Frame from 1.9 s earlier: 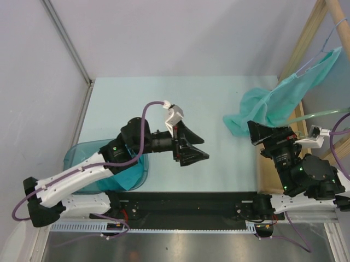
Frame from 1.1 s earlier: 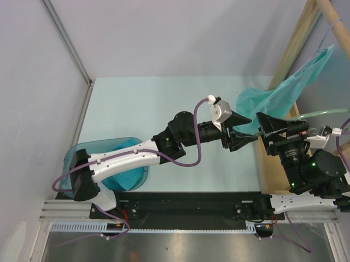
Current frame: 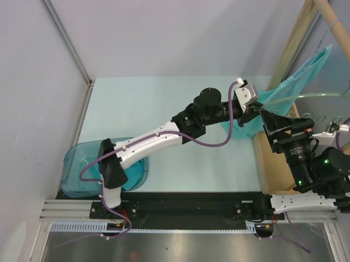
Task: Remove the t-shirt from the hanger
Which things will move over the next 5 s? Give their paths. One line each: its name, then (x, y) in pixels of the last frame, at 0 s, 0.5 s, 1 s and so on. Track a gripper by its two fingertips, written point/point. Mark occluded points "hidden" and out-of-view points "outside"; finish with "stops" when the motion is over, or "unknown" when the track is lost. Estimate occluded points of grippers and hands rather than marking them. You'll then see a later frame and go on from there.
mint green t-shirt: (272, 103) (273, 102) (273, 102) (272, 102) (271, 103) (270, 103) (268, 104) (265, 104) (264, 97) (234, 101) (198, 114)
light blue wire hanger: (301, 71) (301, 71) (301, 71) (301, 71) (301, 71) (301, 71) (300, 70) (295, 68) (289, 55) (234, 61) (193, 83)
robot's left gripper: (264, 107)/(266, 110) (240, 124)/(246, 140) (196, 128)/(205, 142) (163, 144)/(171, 159) (158, 149)/(169, 166) (161, 150)/(171, 167) (162, 152)/(171, 169) (162, 152)/(171, 169) (162, 153)/(171, 169) (156, 147)/(167, 163) (169, 125)/(184, 140)
robot's right gripper: (261, 110)/(265, 124) (248, 102)/(258, 112) (206, 80)/(231, 89) (213, 50)/(239, 59) (258, 46)/(280, 55) (279, 57)/(299, 68) (280, 77)/(296, 86) (285, 78)/(285, 78) (279, 60)/(279, 60) (227, 76)/(227, 76) (188, 98)/(189, 98)

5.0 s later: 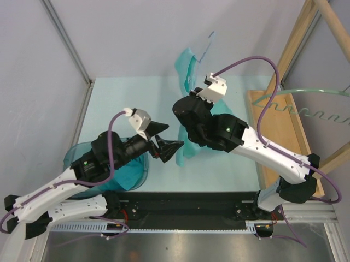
mint green t-shirt: (199, 113) (193, 123) (199, 135) (193, 141) (188, 149) (186, 154) (191, 155) (194, 153) (193, 154) (196, 162) (200, 165)
light blue wire hanger: (194, 82) (189, 93) (207, 106) (206, 110) (205, 117) (206, 122) (212, 125) (225, 125) (223, 128) (197, 137) (225, 137)
robot's left gripper: (168, 126)/(182, 141) (178, 121)/(186, 127) (181, 125)/(181, 125) (174, 127)/(174, 127) (165, 136)/(165, 136) (164, 143)/(164, 143) (159, 143)/(169, 156) (163, 151)/(163, 151) (135, 142)/(135, 142) (167, 149)/(167, 149) (184, 156)/(188, 158)
robot's right gripper: (189, 97)/(189, 97) (183, 107)/(183, 107) (191, 114)/(198, 117) (202, 120)/(221, 123) (197, 103)/(217, 102) (200, 103)/(202, 103) (213, 101)/(214, 101) (228, 101)/(230, 101) (240, 105)/(241, 105) (197, 107)/(198, 107) (223, 105)/(224, 105)

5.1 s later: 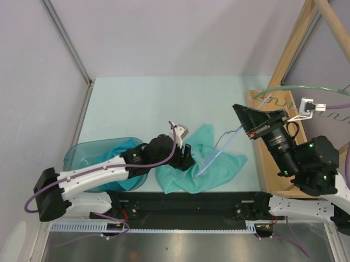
mint green t-shirt: (201, 165) (201, 165) (201, 166) (167, 151) (119, 126) (104, 153) (105, 159) (107, 163) (108, 165) stops
light blue wire hanger: (232, 136) (223, 141) (227, 142) (226, 142) (224, 142) (221, 142) (217, 142) (213, 143) (211, 142) (212, 142) (203, 148)
robot's left gripper: (183, 156)/(194, 161) (188, 164)/(204, 172) (195, 168)/(195, 168) (167, 134)/(167, 134) (103, 116)/(104, 116) (89, 143)/(89, 143) (93, 162)/(109, 149) (82, 147)/(96, 137) (97, 153)/(116, 143) (99, 136)/(114, 137) (118, 118)/(134, 131)
robot's right gripper: (232, 104)/(233, 105) (226, 112)/(227, 112) (230, 114)/(231, 114) (232, 114)/(233, 114) (227, 114)/(228, 114) (225, 113)/(226, 113) (218, 115)/(219, 115) (217, 115)/(218, 115) (217, 114)/(218, 115) (219, 114)/(220, 114) (205, 122)/(206, 122)

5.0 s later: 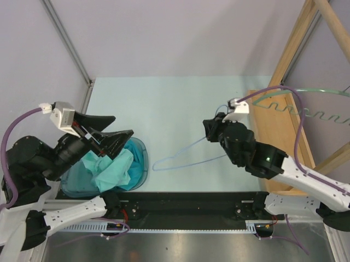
light blue wire hanger: (203, 147) (200, 149) (198, 149) (197, 147) (183, 123) (180, 117) (182, 114) (182, 97) (193, 85) (231, 60) (254, 49)
robot's left gripper: (116, 117)/(132, 129) (149, 139)/(161, 158) (167, 155)/(175, 169) (171, 161)/(171, 161) (157, 148)/(157, 148) (156, 143)/(156, 143) (160, 141)/(160, 141) (155, 137)/(165, 144) (127, 134)/(141, 142) (128, 138)/(142, 146) (128, 140)/(142, 148)
robot's right gripper: (206, 120)/(207, 120) (202, 122)/(203, 122) (200, 123)/(201, 123) (199, 123)/(201, 122) (185, 124)/(207, 122) (161, 127)/(175, 125) (153, 128)/(158, 128) (153, 127)/(153, 127) (166, 102)/(166, 102) (197, 62)/(197, 62) (222, 42)/(222, 42)

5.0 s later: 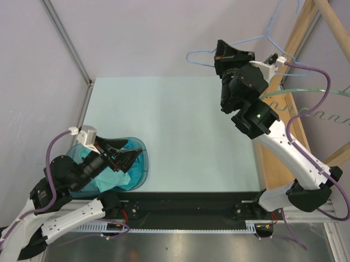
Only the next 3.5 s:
light blue wire hanger: (255, 48) (299, 56) (310, 71) (307, 76) (306, 82) (317, 91) (322, 87) (317, 87)
green plastic hanger: (310, 102) (310, 102) (310, 102) (310, 105) (310, 113) (312, 118) stops
robot's left gripper: (128, 140)/(142, 148) (130, 142)/(142, 150) (131, 143)/(143, 151) (132, 143)/(144, 152) (133, 144)/(146, 152) (135, 144)/(147, 153) (144, 145)/(157, 154) (154, 161)/(165, 170)
robot's right gripper: (222, 42)/(222, 42) (271, 34)/(271, 34) (286, 45)/(286, 45) (280, 53)/(280, 53) (271, 56)/(267, 72) (251, 72)/(258, 93) (222, 92)/(245, 103) (174, 161)/(194, 154)

